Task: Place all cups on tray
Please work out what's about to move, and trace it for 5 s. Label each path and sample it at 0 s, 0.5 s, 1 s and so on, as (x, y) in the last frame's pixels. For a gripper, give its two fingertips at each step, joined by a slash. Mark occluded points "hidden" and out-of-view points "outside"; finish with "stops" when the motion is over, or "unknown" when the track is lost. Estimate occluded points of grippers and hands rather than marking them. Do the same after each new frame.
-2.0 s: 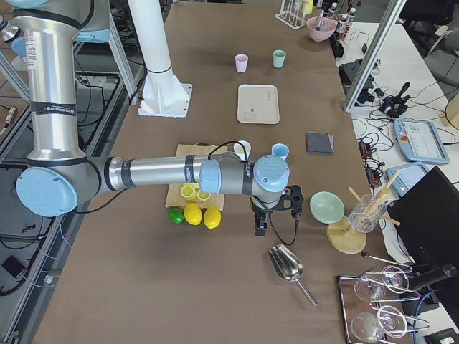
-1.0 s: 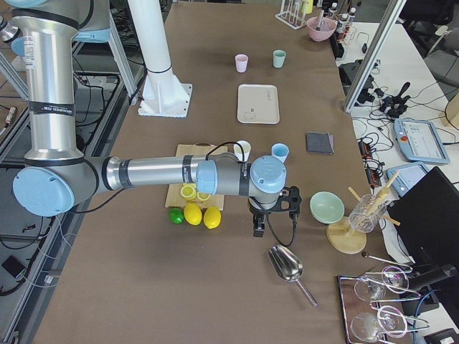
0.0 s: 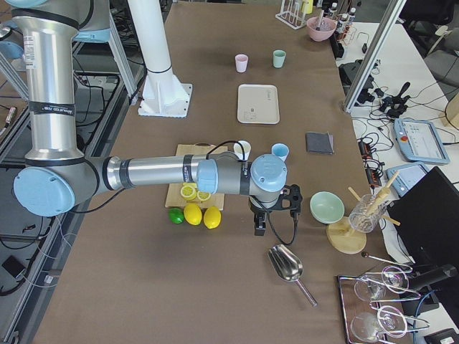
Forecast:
white cup: (242, 151) (242, 151) (242, 151) (242, 151) (242, 151) (242, 151) (242, 151) (242, 151) (243, 148) (243, 144) (244, 137)
robot's left gripper: outside outside outside outside outside/(267, 1) stops
robot's right gripper: (259, 203)/(258, 229) (259, 203)/(258, 229) (262, 196)/(262, 221) (263, 177)/(263, 201) (261, 155)/(262, 176) (255, 143)/(254, 162) (249, 140)/(247, 157) (246, 144)/(244, 160) (243, 149)/(241, 164) (242, 154)/(242, 156) (245, 140)/(245, 141)

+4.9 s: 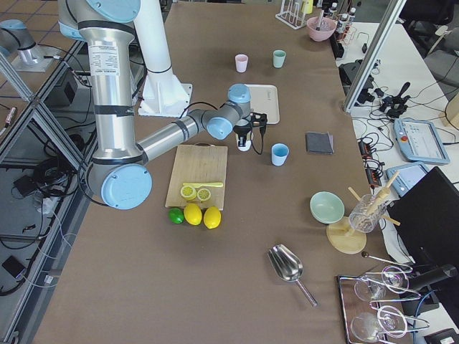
white cup: (244, 140) (246, 127) (249, 114) (250, 105) stops
robot's left gripper: outside outside outside outside outside outside (264, 6)/(266, 10) (250, 30)/(252, 35) (243, 42)/(244, 48) (240, 50)/(241, 56) (240, 57)/(240, 58)
robot's right gripper: (244, 145)/(244, 146) (252, 120)/(252, 120) (254, 108)/(254, 108) (249, 109)/(249, 109) (247, 111)/(247, 111) (252, 102)/(251, 109) (261, 94)/(258, 107) (271, 102)/(269, 117) (277, 110)/(276, 126) (280, 114)/(279, 130) (281, 114)/(279, 130)

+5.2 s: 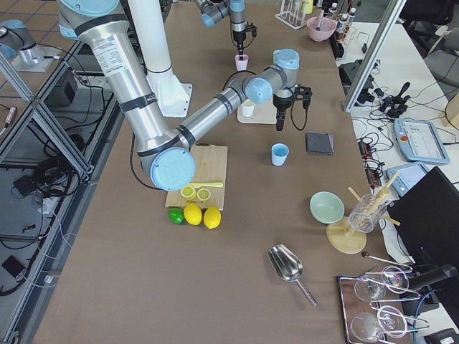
blue cup: (280, 154) (280, 154) (280, 154) (280, 154) (280, 154) (280, 154) (280, 154) (280, 154) (280, 154) (280, 154) (280, 143)
pink cup: (242, 63) (247, 65) (251, 67) hidden hidden hidden (250, 87) stops
robot's left gripper: (240, 57)/(240, 58) (243, 56)/(243, 56) (249, 67)/(249, 67) (246, 78)/(246, 79) (248, 82)/(248, 82) (247, 80)/(249, 84) (249, 69)/(252, 77) (256, 53)/(258, 61) (258, 49)/(261, 57) stops
robot's right gripper: (281, 114)/(279, 130) (281, 114)/(280, 130) (281, 115)/(279, 131) (281, 118)/(279, 134) (281, 119)/(279, 135) (282, 122)/(280, 138) (287, 136)/(287, 152) (282, 149)/(283, 165) (278, 151)/(278, 166) (279, 157)/(279, 166) (284, 154)/(284, 154)

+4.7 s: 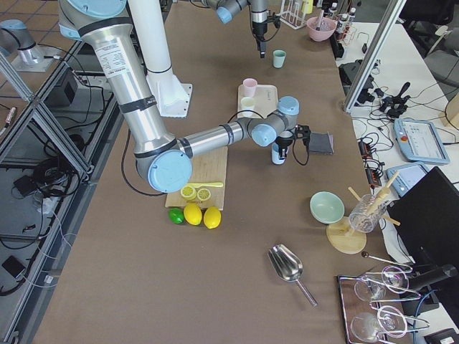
blue cup: (280, 153) (280, 133) (281, 113) (278, 105) (274, 106) (269, 107) stops
robot's left gripper: (259, 49)/(261, 57) (260, 48)/(263, 55) (268, 38)/(269, 46) (278, 27)/(278, 35) (281, 24)/(281, 32) (281, 25)/(281, 33) (281, 29)/(280, 37) (282, 38)/(281, 46) (278, 44)/(277, 52) (276, 50)/(275, 55) (279, 51)/(279, 51)
robot's right gripper: (281, 156)/(281, 159) (288, 144)/(288, 144) (285, 117)/(285, 117) (272, 106)/(272, 106) (266, 108)/(266, 108) (267, 111)/(266, 113) (273, 102)/(270, 113) (277, 93)/(273, 107) (281, 90)/(276, 103) stops

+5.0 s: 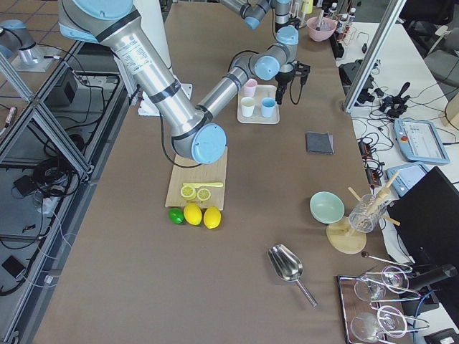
robot's left gripper: (279, 50)/(279, 50) (281, 50)/(281, 51) (268, 68)/(268, 68) (264, 78)/(264, 79) (264, 80)/(265, 81) (266, 75)/(268, 81) (278, 44)/(279, 51) (285, 6)/(286, 13) outside/(280, 0) outside outside
robot's right gripper: (284, 90)/(279, 103) (283, 95)/(279, 109) (284, 102)/(281, 117) (283, 103)/(280, 118) (284, 103)/(280, 118) (284, 103)/(281, 118) (288, 113)/(285, 129) (284, 153)/(284, 173) (269, 193)/(270, 216) (254, 216)/(253, 242) (251, 219)/(250, 245)

